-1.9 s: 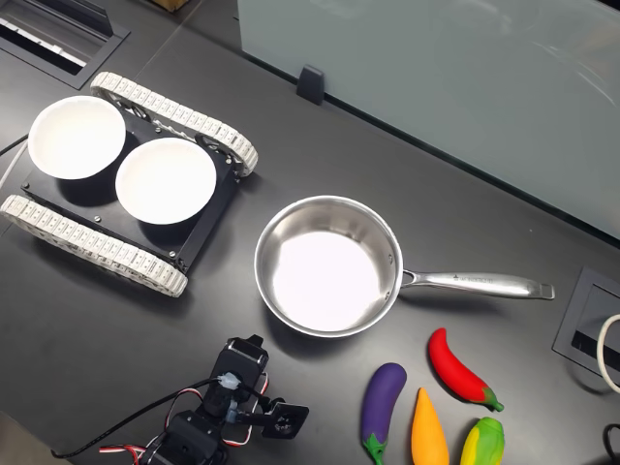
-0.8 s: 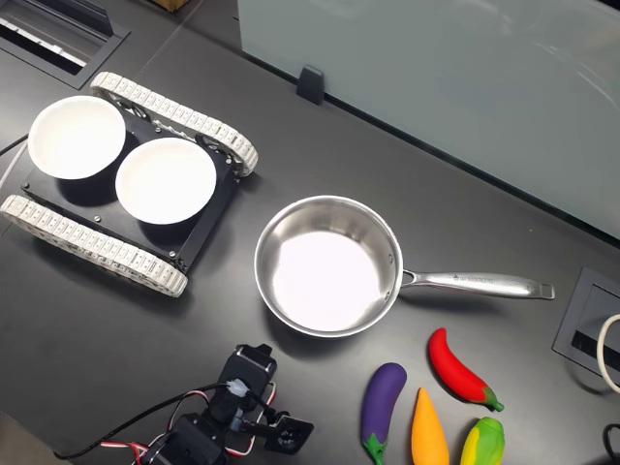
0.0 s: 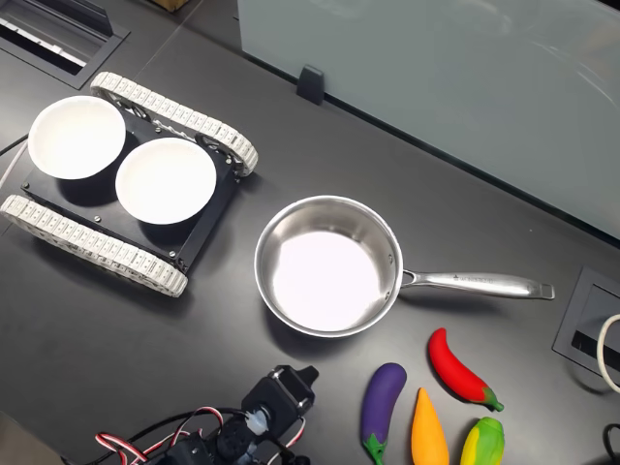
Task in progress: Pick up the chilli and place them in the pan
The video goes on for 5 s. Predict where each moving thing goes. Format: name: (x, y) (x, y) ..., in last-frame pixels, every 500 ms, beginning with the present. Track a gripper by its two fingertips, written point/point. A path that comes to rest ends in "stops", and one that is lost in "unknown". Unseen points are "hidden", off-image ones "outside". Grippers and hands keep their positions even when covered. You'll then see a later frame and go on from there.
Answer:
black robot gripper: (314, 371)/(309, 375) (359, 378)/(353, 382) (397, 382)/(390, 386) (425, 383)/(418, 387) (454, 385)/(445, 389) (478, 380)/(463, 390) (495, 368)/(464, 390) (500, 365)/(462, 391) (492, 366)/(457, 392) (484, 368)/(452, 393) (479, 363)/(449, 389)

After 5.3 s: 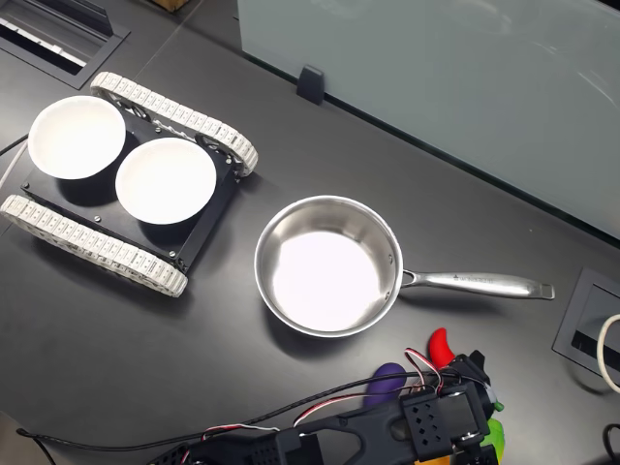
red chilli pepper: (460, 374) (460, 374) (457, 375) (469, 379) (500, 375) (482, 340) (418, 280) (371, 251) (347, 249) (334, 253) (331, 256)
black robot gripper: (479, 354)/(449, 384) (470, 358)/(449, 383) (460, 364)/(446, 384) (472, 367)/(459, 386) (503, 365)/(487, 383) (482, 331)/(469, 350) (415, 274)/(407, 293) (368, 246)/(361, 265) (345, 245)/(338, 263) (331, 249)/(325, 266) (327, 252)/(321, 269)

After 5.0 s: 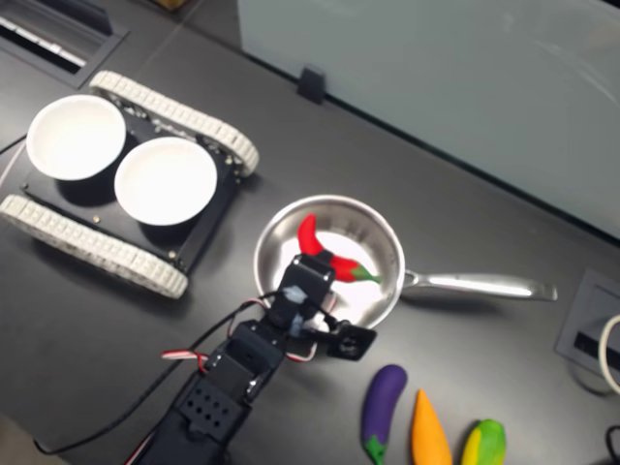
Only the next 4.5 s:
black robot gripper: (327, 252)/(321, 269) (335, 238)/(319, 272) (337, 227)/(314, 276) (325, 231)/(304, 280) (289, 245)/(272, 293) (264, 266)/(250, 309) (254, 291)/(243, 324) (249, 317)/(241, 338) (251, 330)/(249, 338) (256, 334)/(254, 339)

